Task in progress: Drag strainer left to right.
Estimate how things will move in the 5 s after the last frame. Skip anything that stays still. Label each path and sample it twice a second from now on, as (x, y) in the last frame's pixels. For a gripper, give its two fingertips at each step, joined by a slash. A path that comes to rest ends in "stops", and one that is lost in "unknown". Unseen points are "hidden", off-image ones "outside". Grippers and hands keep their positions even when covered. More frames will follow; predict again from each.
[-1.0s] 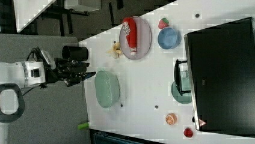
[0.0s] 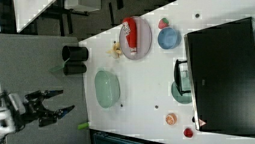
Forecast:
green oval strainer: (107, 89) (107, 89) (107, 89) (107, 89) (108, 89) (110, 89) (112, 89) (124, 85) (133, 83) (139, 84) (145, 84)
black robot gripper: (63, 91)/(75, 106) (78, 91)/(86, 106) (94, 91)/(98, 105) (107, 91)/(109, 105) (110, 87)/(112, 102) (112, 84)/(114, 99) (115, 80)/(117, 96) (129, 76)/(130, 93) (139, 74)/(141, 92) (147, 73)/(148, 91) (154, 73)/(156, 91)

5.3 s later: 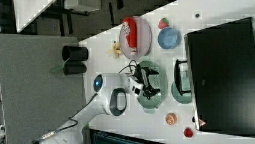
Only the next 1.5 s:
black robot gripper: (159, 73)/(160, 90) (134, 73)/(142, 88) (101, 83)/(110, 100) (71, 92)/(82, 110)

